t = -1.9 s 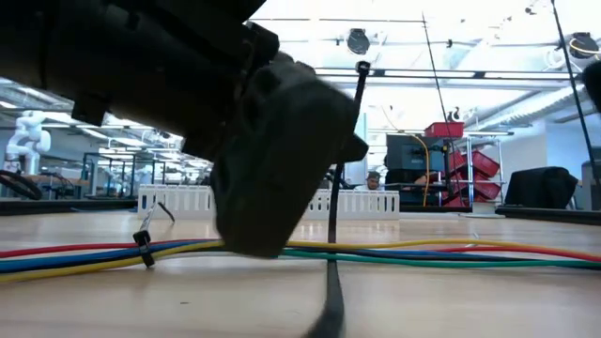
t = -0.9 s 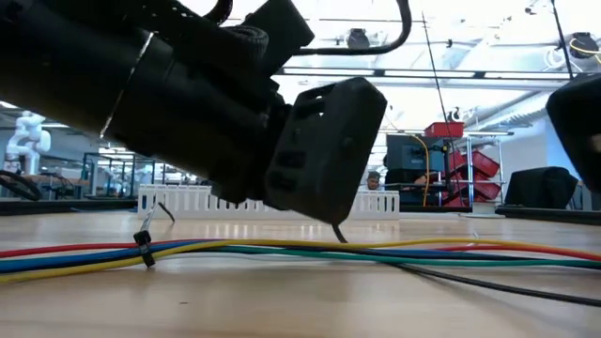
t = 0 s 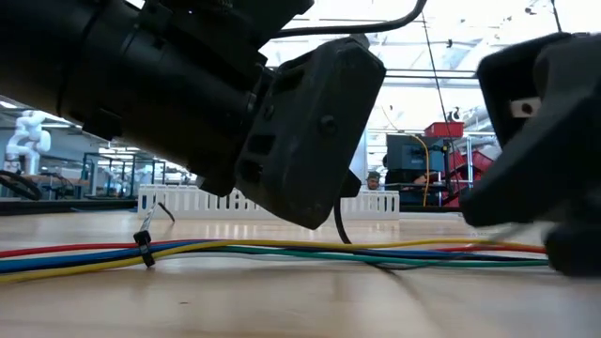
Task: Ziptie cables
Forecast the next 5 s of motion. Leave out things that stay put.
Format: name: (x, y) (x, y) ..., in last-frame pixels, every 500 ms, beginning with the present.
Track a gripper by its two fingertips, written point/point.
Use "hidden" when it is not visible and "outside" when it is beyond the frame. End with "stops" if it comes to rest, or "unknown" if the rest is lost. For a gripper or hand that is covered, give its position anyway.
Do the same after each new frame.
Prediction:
black zip tie: (377, 244) (394, 216) (405, 179) (402, 143) (355, 115) (346, 124) (340, 131) (339, 128) (334, 130) stops
bundle of multicoloured cables: (300, 252) (300, 252) (300, 240) (300, 223) (300, 194) (300, 213) (300, 221) (300, 217) (300, 220) (300, 221) (300, 225)
robot's left gripper: (355, 183)/(355, 183) (355, 183)/(355, 183) (355, 182)/(355, 182) (332, 157)/(332, 157) (326, 106)/(326, 106) (320, 100)/(320, 100) (327, 89)/(327, 89) (316, 97)/(316, 97) stops
robot's right gripper: (540, 240)/(469, 210) (465, 217)/(429, 201) (524, 179)/(446, 170) (430, 111)/(430, 112) (346, 102)/(346, 102) (361, 117)/(361, 117) (342, 144)/(342, 144) (342, 142)/(342, 142) (340, 142)/(340, 142) (340, 152)/(340, 152) (337, 145)/(337, 145)

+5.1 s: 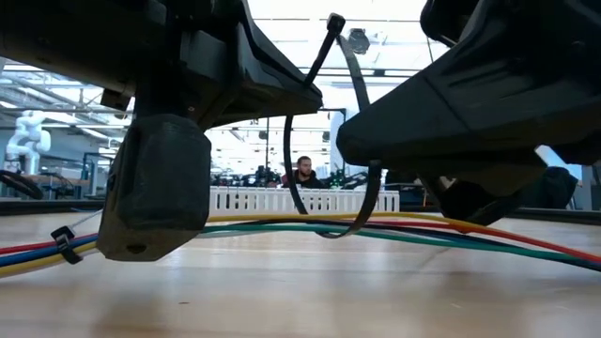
black zip tie: (334, 130) (339, 132) (336, 134) (330, 136) (334, 137) (334, 136) (333, 136) (333, 137) (335, 137) (331, 134) (322, 130)
robot's right gripper: (340, 144)/(340, 144) (346, 153)/(346, 153) (342, 152)/(342, 152) (339, 147)/(339, 147) (343, 149)/(343, 150) (337, 160)/(337, 160) (337, 158)/(337, 158) (341, 157)/(341, 157) (351, 156)/(351, 156) (337, 153)/(337, 153) (326, 129)/(326, 129)

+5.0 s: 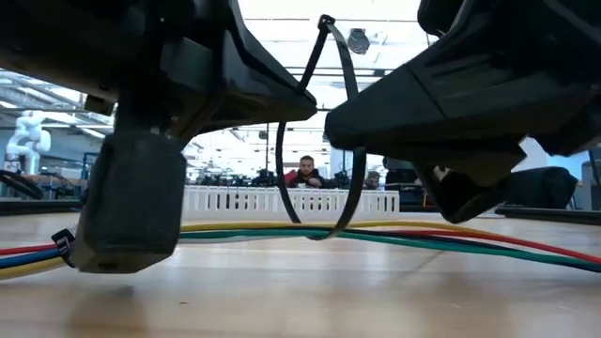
black zip tie: (322, 130) (315, 130) (309, 131) (299, 130) (281, 120) (295, 120) (288, 100) (314, 115) (293, 117) (311, 115) (318, 125)
bundle of multicoloured cables: (300, 233) (300, 223) (300, 214) (300, 208) (300, 205) (300, 208) (300, 190) (300, 192) (300, 192) (300, 207) (300, 218)
robot's left gripper: (311, 106)/(311, 106) (314, 109)/(314, 109) (313, 95)/(313, 95) (295, 111)/(295, 111) (286, 115)/(286, 115) (298, 110)/(298, 110) (292, 111)/(292, 111) (310, 118)/(310, 118) (308, 118)/(308, 118) (320, 112)/(320, 112) (325, 114)/(325, 114)
robot's right gripper: (326, 129)/(326, 129) (313, 109)/(313, 109) (311, 104)/(311, 104) (299, 118)/(299, 118) (283, 79)/(283, 79) (294, 104)/(294, 104) (304, 63)/(304, 63) (319, 76)/(319, 76) (291, 61)/(291, 61) (320, 101)/(318, 110) (431, 148)/(395, 197)

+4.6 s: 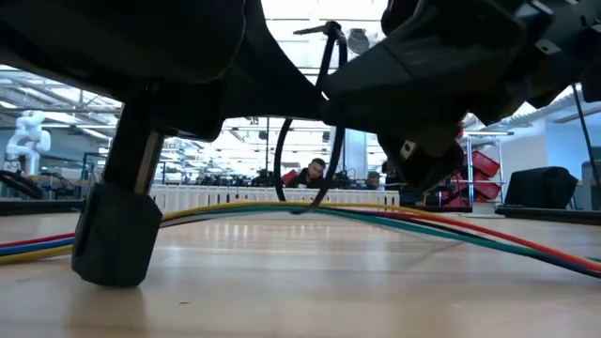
black zip tie: (315, 115) (318, 127) (322, 140) (323, 144) (324, 146) (321, 164) (327, 156) (308, 160) (306, 172) (326, 168) (330, 170)
bundle of multicoloured cables: (300, 210) (300, 220) (300, 229) (300, 231) (300, 232) (300, 242) (300, 242) (300, 247) stops
robot's left gripper: (322, 110)/(322, 110) (327, 116)/(327, 116) (330, 120)/(330, 120) (331, 121)/(331, 121) (334, 124)/(334, 124) (337, 123)/(337, 123) (339, 130)/(338, 134) (331, 118)/(331, 123) (350, 124)/(350, 129) (352, 149)/(352, 150) (342, 134)/(342, 137)
robot's right gripper: (320, 93)/(318, 112) (454, 148)/(409, 199) outside/(370, 59) (368, 26)/(350, 62) (366, 25)/(350, 58) (348, 87)/(348, 88) (329, 68)/(329, 68) (341, 77)/(341, 77) (339, 82)/(339, 82) (319, 54)/(319, 55) (355, 89)/(355, 89)

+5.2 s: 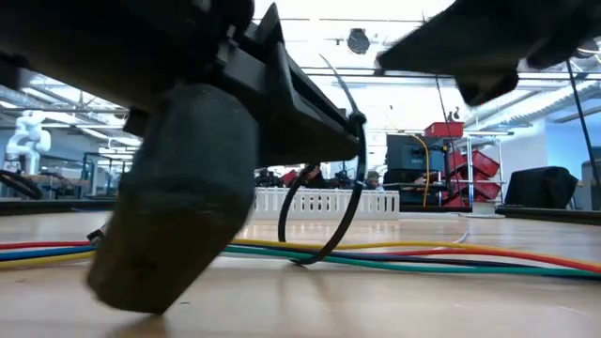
black zip tie: (329, 175) (338, 164) (347, 154) (357, 147) (362, 148) (362, 159) (357, 167) (342, 145) (335, 139) (333, 146) (332, 155)
bundle of multicoloured cables: (300, 253) (300, 252) (300, 251) (300, 248) (300, 246) (300, 247) (300, 250) (300, 241) stops
robot's left gripper: (351, 139)/(354, 150) (372, 113)/(375, 127) (373, 109)/(377, 123) (375, 104)/(379, 118) (371, 144)/(372, 160) (363, 149)/(366, 163) (294, 139)/(299, 177) (333, 91)/(379, 59) (326, 129)/(366, 109) (342, 144)/(363, 134) (345, 142)/(358, 136)
robot's right gripper: (376, 60)/(376, 61) (380, 44)/(364, 86) (347, 43)/(338, 66) (335, 71)/(335, 71) (339, 77)/(339, 77) (345, 89)/(345, 89) (354, 94)/(354, 94) (340, 47)/(340, 47) (333, 52)/(333, 52) (328, 58)/(328, 58) (328, 58)/(328, 58)

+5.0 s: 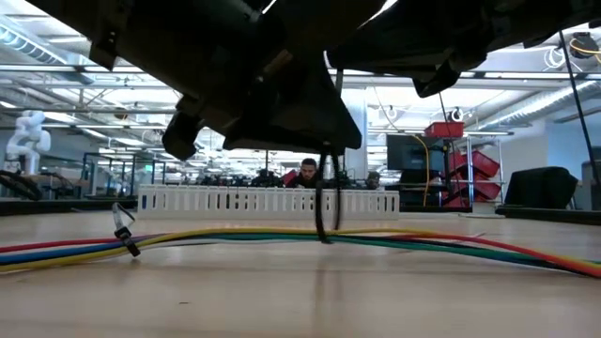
black zip tie: (332, 155) (336, 144) (341, 133) (348, 131) (360, 146) (376, 164) (374, 169) (363, 211) (366, 232) (368, 248) (365, 251)
bundle of multicoloured cables: (300, 238) (304, 222) (308, 206) (310, 207) (308, 233) (300, 260) stops
robot's left gripper: (345, 142)/(358, 136) (350, 144)/(353, 142) (342, 197)/(346, 195) (345, 185)/(349, 183) (351, 228)/(355, 227) (384, 235)/(426, 230) (381, 27)/outside outside (274, 9)/outside (339, 145)/(385, 119) (337, 171)/(383, 151)
robot's right gripper: (328, 58)/(328, 58) (337, 48)/(337, 48) outside outside (373, 68)/(373, 68) (375, 60)/(378, 63) (411, 40)/(414, 52) (483, 51)/(477, 60) (347, 223)/(347, 223) (368, 194)/(368, 194) (372, 232)/(372, 232)

